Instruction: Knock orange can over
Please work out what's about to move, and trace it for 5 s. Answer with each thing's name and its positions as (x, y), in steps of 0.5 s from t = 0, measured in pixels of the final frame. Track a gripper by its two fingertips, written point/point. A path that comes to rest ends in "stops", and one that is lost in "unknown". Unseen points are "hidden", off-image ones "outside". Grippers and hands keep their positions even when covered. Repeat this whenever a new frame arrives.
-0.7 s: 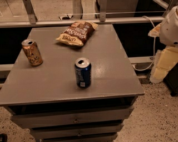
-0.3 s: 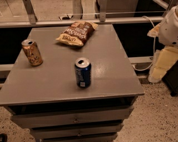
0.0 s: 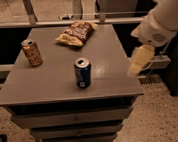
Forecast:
robot gripper: (131, 75)/(131, 34) (99, 64)/(103, 28) (88, 60)/(93, 26) (83, 57)/(89, 25) (72, 51)/(80, 22) (58, 49)/(69, 25) (47, 50)/(60, 28) (39, 52)/(51, 30) (33, 55)/(43, 34) (27, 56)/(34, 40) (26, 54)/(31, 44)

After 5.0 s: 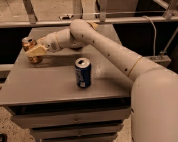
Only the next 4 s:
orange soda can: (32, 50) (49, 41) (65, 37) (77, 39) (79, 48) (77, 52) (76, 53) stops
robot gripper: (26, 54)/(31, 44) (43, 45)/(47, 36) (61, 42)/(63, 34) (75, 45)/(75, 36) (79, 54)/(78, 44) (77, 58)/(75, 48) (78, 60)/(73, 46) (82, 60)/(75, 41) (88, 58)/(80, 35)

